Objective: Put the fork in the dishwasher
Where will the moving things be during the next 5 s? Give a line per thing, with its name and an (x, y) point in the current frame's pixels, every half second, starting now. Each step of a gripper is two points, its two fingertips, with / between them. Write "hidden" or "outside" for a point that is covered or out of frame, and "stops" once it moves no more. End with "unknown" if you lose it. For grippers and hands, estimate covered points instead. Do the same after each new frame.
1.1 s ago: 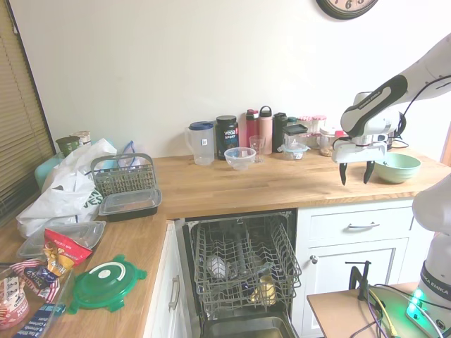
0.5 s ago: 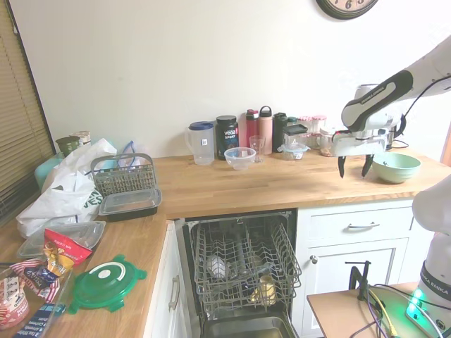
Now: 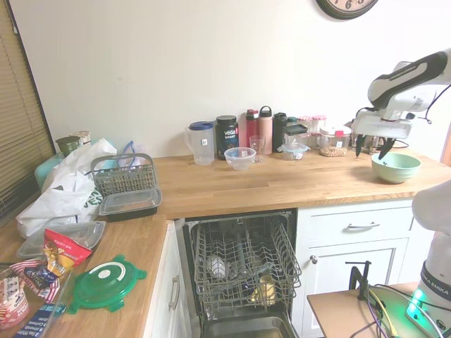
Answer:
metal fork: (386, 165) (386, 165) (386, 165) (386, 165) (386, 165) (387, 165) (391, 165) (395, 161) (405, 151) (378, 163) (345, 179)
gripper: (377, 161)/(357, 159) (392, 157)/(371, 152) (402, 161)/(381, 157) (403, 170)/(382, 166) (400, 176)/(379, 174) (397, 176)/(383, 175) (394, 174)/(389, 174) (394, 168)/(393, 168) (404, 157)/(403, 156) (381, 162)/(381, 162) (341, 180)/(340, 180)

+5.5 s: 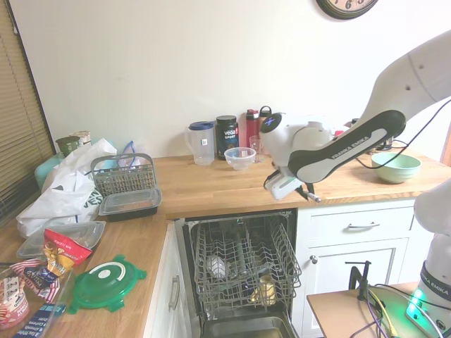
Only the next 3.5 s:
metal fork: (311, 196) (303, 209) (293, 225) (269, 243) (274, 250) (276, 259) (280, 271) (283, 281)
gripper: (309, 197)/(309, 197) (305, 209)/(305, 210) (290, 230)/(290, 230) (269, 240)/(269, 241) (275, 249)/(275, 249) (276, 255)/(276, 256) (277, 252)/(274, 258) (267, 238)/(256, 252)

